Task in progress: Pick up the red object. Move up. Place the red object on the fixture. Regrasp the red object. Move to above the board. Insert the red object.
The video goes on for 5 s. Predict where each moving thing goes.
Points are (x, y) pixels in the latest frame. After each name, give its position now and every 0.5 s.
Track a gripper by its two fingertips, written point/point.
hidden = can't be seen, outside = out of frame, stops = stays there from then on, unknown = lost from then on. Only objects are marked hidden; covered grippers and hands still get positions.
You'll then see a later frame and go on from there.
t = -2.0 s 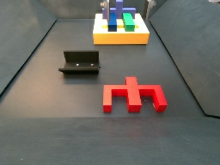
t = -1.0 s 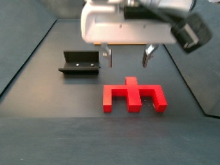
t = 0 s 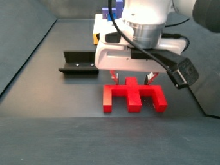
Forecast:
red three-pronged block: (133, 94) (134, 94) (133, 92) (134, 88) (135, 83) (135, 76) (120, 60) (106, 49) (97, 43) (87, 38) (80, 43)
gripper: (117, 85)/(144, 86) (124, 87)/(136, 87) (124, 85)/(136, 85) (125, 81)/(137, 82) (125, 79)/(138, 80) (126, 68)/(139, 69) (112, 54)/(125, 55) (95, 33)/(109, 34) (84, 24)/(97, 24) (81, 28)/(93, 28) (73, 29)/(84, 30)

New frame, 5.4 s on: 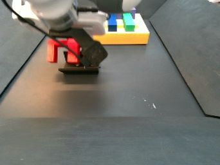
red three-pronged block: (74, 48) (76, 52) (77, 55) stops
gripper: (68, 37)/(80, 38) (72, 42)/(83, 43) (72, 43)/(83, 44) (62, 36)/(87, 38) (56, 28)/(83, 30) (54, 29)/(81, 30) (53, 27)/(81, 28) (54, 23)/(82, 24) (57, 25)/(85, 27) (64, 40)/(89, 40) (64, 47)/(89, 46)

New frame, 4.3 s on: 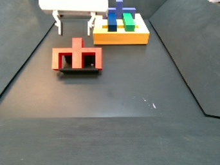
red three-pronged block: (77, 56) (77, 56) (77, 56) (77, 56) (77, 56) (77, 55) (77, 54) (77, 51) (77, 46) hidden hidden
gripper: (60, 33)/(87, 34) (63, 45)/(89, 45) (66, 47)/(91, 46) (65, 47)/(90, 46) (64, 45)/(89, 44) (69, 45)/(84, 45) (72, 45)/(83, 45) (73, 42)/(84, 41) (74, 43)/(85, 42) (64, 0)/outside outside

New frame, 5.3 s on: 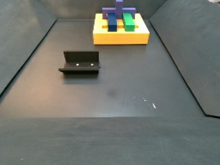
red three-pronged block: hidden hidden hidden hidden hidden (120, 7) (122, 8) (121, 8) (121, 10) (121, 13) (122, 15)
gripper: outside outside outside outside outside outside outside outside (118, 2)/(128, 2) (115, 6)/(124, 7) (116, 7)/(125, 7)

